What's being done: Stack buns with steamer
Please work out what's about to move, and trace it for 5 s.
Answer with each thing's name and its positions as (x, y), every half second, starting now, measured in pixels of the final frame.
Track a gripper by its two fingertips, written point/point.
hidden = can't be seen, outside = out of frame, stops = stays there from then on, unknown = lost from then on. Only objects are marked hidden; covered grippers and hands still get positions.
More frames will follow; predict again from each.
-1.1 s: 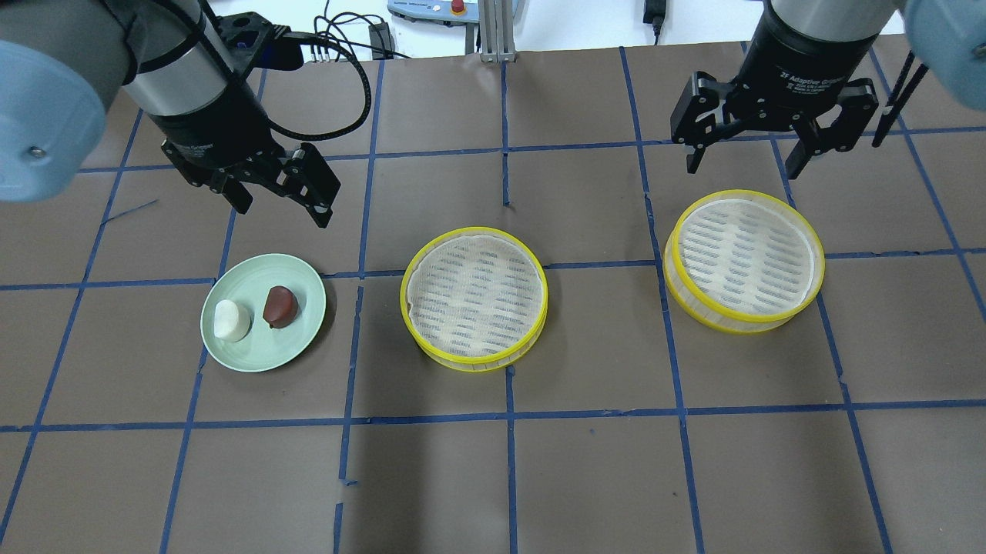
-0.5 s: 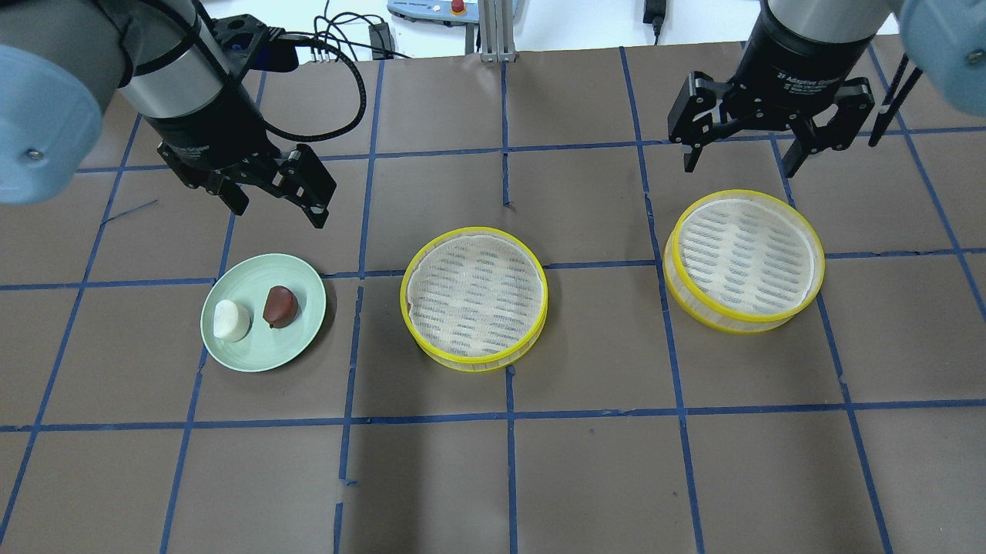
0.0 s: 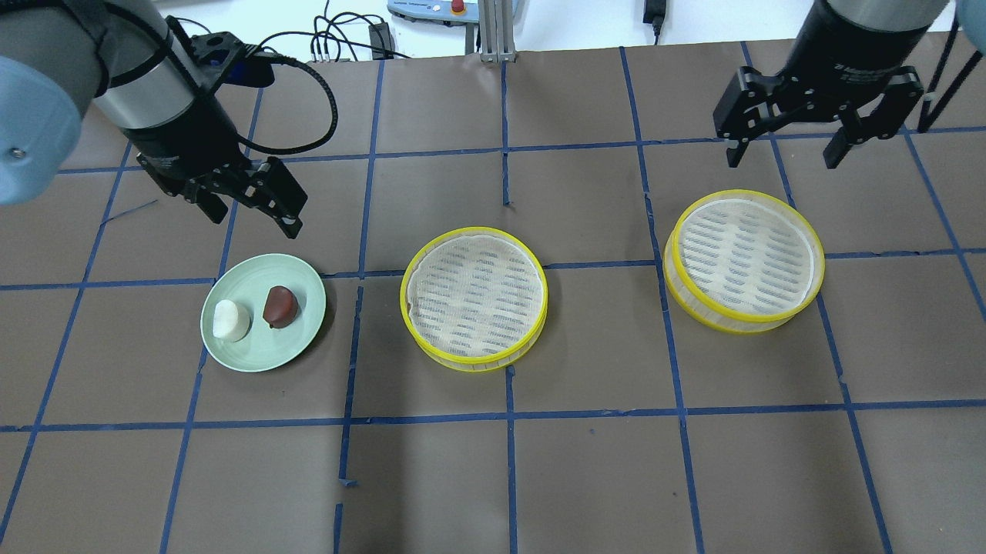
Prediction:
white bun: (231, 320) (231, 320) (231, 320) (231, 320) (220, 308) (256, 285) (379, 262) (442, 280) (429, 287) stops
yellow-rimmed steamer tray: (744, 262) (744, 262) (744, 262) (744, 262) (745, 263) (740, 260) (727, 247) (654, 244) (594, 247) (548, 259) (507, 263)
robot's left gripper: (226, 223)/(296, 236) (171, 263)/(234, 266) (187, 287)/(243, 290) (213, 308)/(259, 309) (225, 307)/(234, 306) (224, 268)/(232, 268) (365, 247)/(372, 245) (455, 272)/(466, 269) (435, 280)/(487, 264) (364, 250)/(424, 241) (281, 279)/(338, 276)
robot's right gripper: (734, 162)/(824, 163) (817, 194)/(894, 193) (824, 241)/(878, 239) (805, 253)/(848, 250) (804, 258)/(829, 257) (816, 256)/(821, 256) (810, 239)/(816, 239) (727, 236)/(733, 235) (669, 244)/(675, 244) (626, 256)/(632, 256) (586, 265)/(591, 265)

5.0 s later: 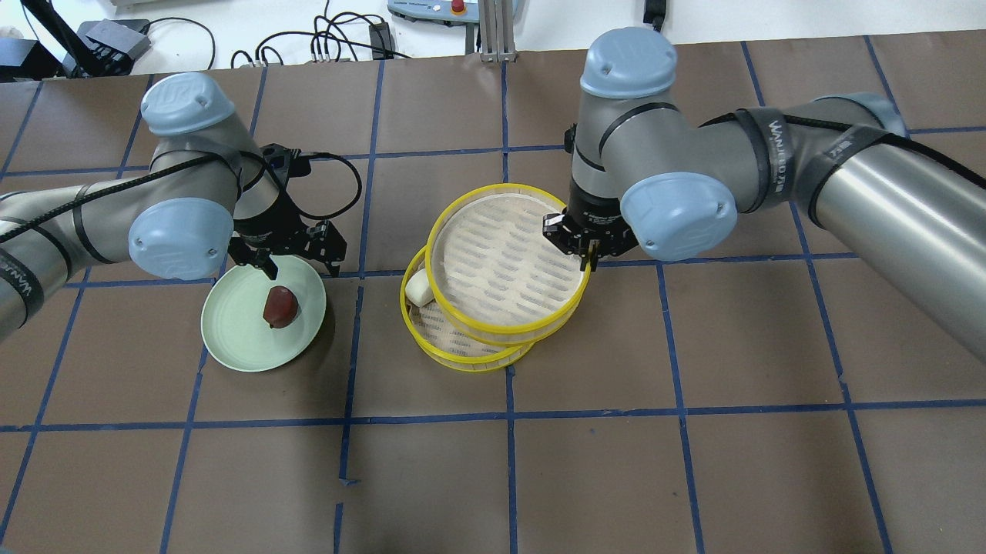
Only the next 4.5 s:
brown bun: (279, 306) (279, 306) (278, 305) (271, 294) (335, 282) (399, 271) (457, 261) (422, 277) stops
yellow-rimmed steamer tray: (507, 263) (488, 270) (471, 280) stops
robot's left gripper: (281, 279)/(338, 276) (255, 298)/(311, 298) (262, 314)/(301, 315) (265, 277)/(272, 277) (305, 247)/(312, 246) (433, 255)/(440, 253) (455, 261)/(480, 254) (387, 224)/(450, 210) (202, 185)/(280, 178) (135, 217)/(224, 212)
robot's right gripper: (586, 265)/(591, 265) (553, 280)/(559, 280) (547, 285)/(553, 285) (542, 288)/(552, 289) (541, 243)/(593, 247) (626, 168)/(705, 170) (664, 160)/(751, 158) (671, 160)/(759, 158) stops

